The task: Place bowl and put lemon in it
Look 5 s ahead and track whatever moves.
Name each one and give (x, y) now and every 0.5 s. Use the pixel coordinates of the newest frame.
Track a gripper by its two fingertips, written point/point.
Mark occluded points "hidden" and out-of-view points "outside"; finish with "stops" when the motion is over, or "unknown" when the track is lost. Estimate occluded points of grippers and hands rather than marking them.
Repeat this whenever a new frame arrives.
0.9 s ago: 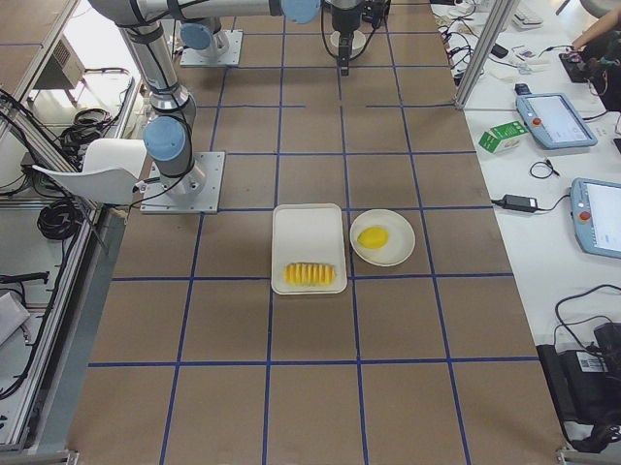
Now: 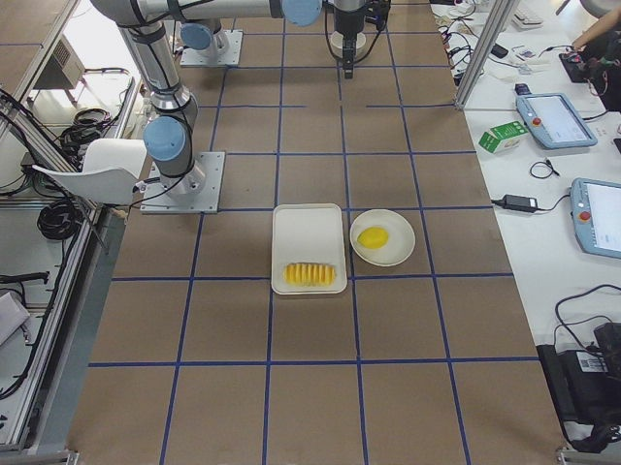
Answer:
small white bowl: (347, 44) hidden hidden hidden (347, 44) (347, 44) (347, 44) hidden hidden (340, 88) (339, 89)
yellow lemon: (373, 237) (373, 237) (373, 237) (373, 237) (373, 237) (372, 233) (372, 224) (351, 178) (342, 135) (340, 97) (339, 78)
left gripper (near arm): (348, 78)/(348, 70) (352, 128)/(353, 117) (358, 175)/(359, 163) (373, 212)/(373, 197) (385, 244)/(384, 228) (382, 247)/(381, 233) (380, 234)/(379, 221) (358, 187)/(358, 175) (346, 143)/(347, 132) (342, 104)/(342, 95) (340, 84)/(340, 76)
right gripper (far arm): outside outside outside outside (350, 21)/(350, 15) (350, 34)/(350, 28) (349, 39)/(349, 34) (346, 41)/(346, 38) (343, 55)/(343, 51) (341, 73)/(341, 69) (341, 78)/(341, 73)

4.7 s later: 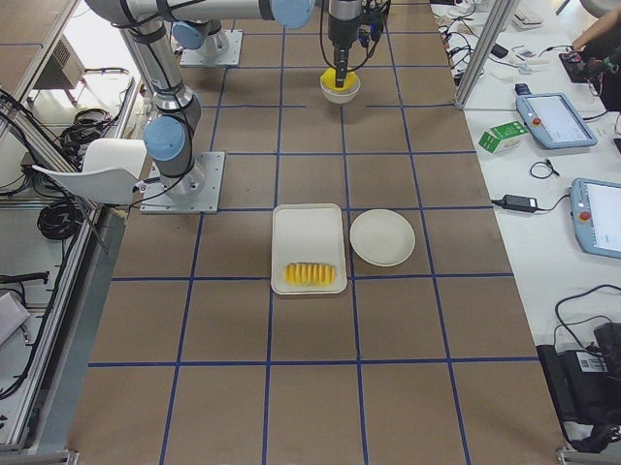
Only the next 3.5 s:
yellow lemon: (339, 79) (339, 76) (339, 73) (341, 73) (345, 80) (341, 87) (339, 92) (339, 93)
left gripper (near arm): (340, 86)/(340, 78) (341, 83)/(341, 74) (342, 80)/(342, 71) (344, 79)/(344, 71) (346, 86)/(346, 78) (342, 93)/(342, 85) (338, 90)/(338, 82) (335, 64)/(335, 55)
right gripper (far arm): (341, 81)/(341, 78) (341, 75)/(341, 70) (341, 68)/(341, 62) (343, 64)/(343, 57) (346, 64)/(346, 57) (346, 65)/(346, 58) (346, 66)/(346, 59) outside

